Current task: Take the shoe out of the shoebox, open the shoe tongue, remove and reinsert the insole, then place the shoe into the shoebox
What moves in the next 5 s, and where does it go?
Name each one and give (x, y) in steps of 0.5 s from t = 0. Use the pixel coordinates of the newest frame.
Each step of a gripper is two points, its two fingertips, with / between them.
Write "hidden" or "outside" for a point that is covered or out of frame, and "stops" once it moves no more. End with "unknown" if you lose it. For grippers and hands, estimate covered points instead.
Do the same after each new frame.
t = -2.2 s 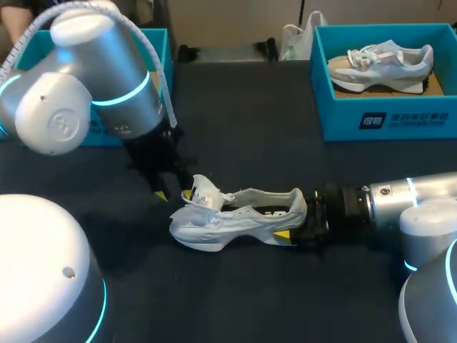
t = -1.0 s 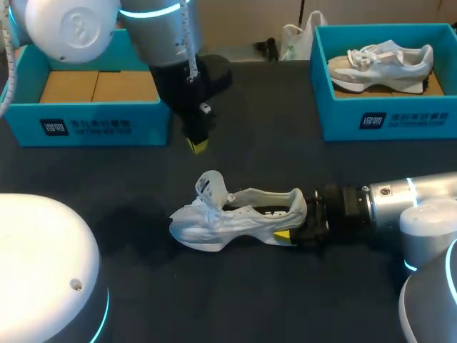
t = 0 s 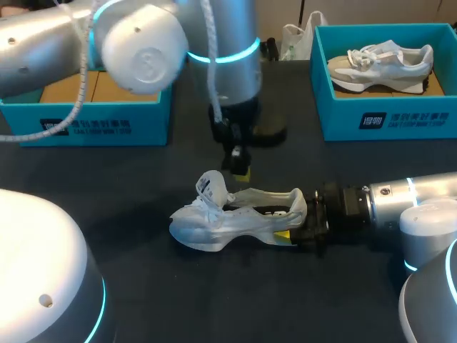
robot's left gripper: (243, 180)/(243, 180) (261, 183)/(261, 184) (268, 200)/(268, 200) (268, 209)/(267, 209) (262, 214)/(262, 214) (251, 225)/(251, 225) (246, 221)/(245, 233) (246, 221)/(246, 234) (246, 219)/(246, 230) (245, 214)/(245, 226) (246, 214)/(247, 217)

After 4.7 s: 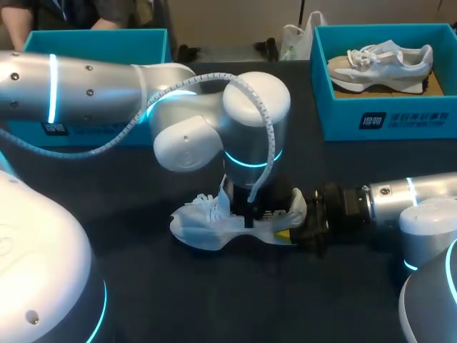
blue and black insole: (241, 221) (241, 217) (239, 214) (241, 211) (250, 204) (251, 207) (252, 209) (252, 209) hidden hidden hidden
robot's left gripper: (245, 215)/(246, 224) (246, 214)/(246, 216) (243, 209)/(243, 211) (247, 204)/(247, 206) (258, 196)/(259, 202) (261, 187)/(262, 203) (263, 191)/(265, 208) (270, 198)/(274, 214) (275, 197)/(280, 215) stops

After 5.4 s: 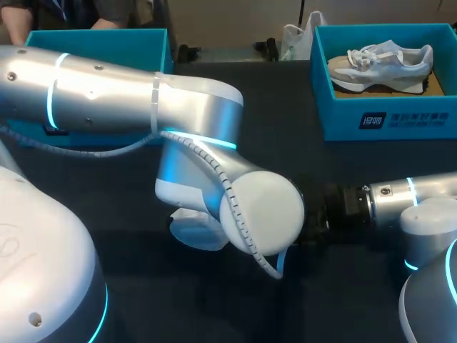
robot's left gripper: (277, 195)/(283, 211) (276, 196)/(281, 208) (284, 195)/(286, 197) (292, 187)/(295, 194) (282, 185)/(291, 208) (279, 187)/(289, 215) (276, 189)/(283, 209) (272, 191)/(278, 208) (272, 193)/(278, 211) (275, 192)/(280, 207) (278, 198)/(279, 200)

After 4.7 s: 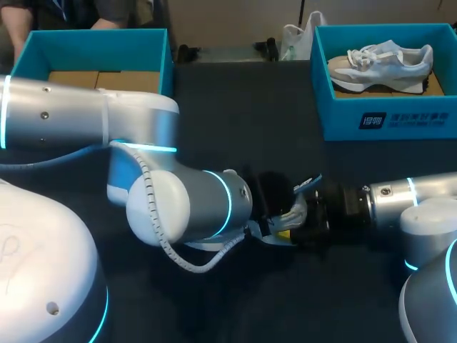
blue and black insole: (265, 205) (266, 203) (287, 186) (307, 162) (314, 136) (302, 117) (285, 99) (267, 90) (247, 86) (232, 80) (224, 74)
robot's left gripper: (276, 192)/(280, 204) (280, 198)/(280, 200) (300, 179)/(301, 181) (324, 155)/(324, 157) (336, 129)/(337, 131) (319, 116)/(320, 118) (297, 98)/(297, 100) (268, 74)/(268, 76) (250, 66)/(250, 67) (241, 68)/(241, 70) (231, 62)/(231, 64)

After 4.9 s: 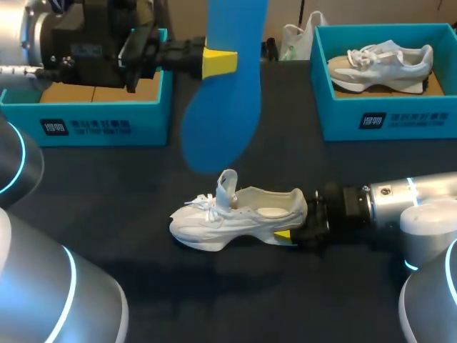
blue and black insole: (226, 73) (220, 76) stops
robot's right gripper: (275, 234)/(275, 209) (275, 234)/(275, 209) (283, 236)/(284, 207) (290, 229)/(292, 202) (292, 225)/(295, 196) (288, 214)/(294, 186) (282, 216)/(290, 187) (278, 213)/(285, 183) (267, 202)/(268, 171) (265, 208)/(264, 177) (262, 202)/(262, 194)

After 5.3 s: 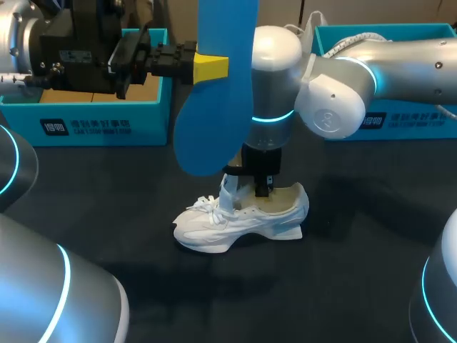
white sneaker: (241, 216) (236, 200) (235, 198) (237, 200) (238, 202) (241, 203) stops
robot's right gripper: (261, 199)/(261, 198) (263, 194)/(264, 193) (259, 192)/(260, 191) (251, 197)/(253, 196) (251, 209)/(253, 209) (256, 213)/(259, 212) (241, 205)/(270, 201) (248, 199)/(281, 193) (252, 169)/(283, 170) (252, 153)/(281, 160) (262, 145)/(284, 156)

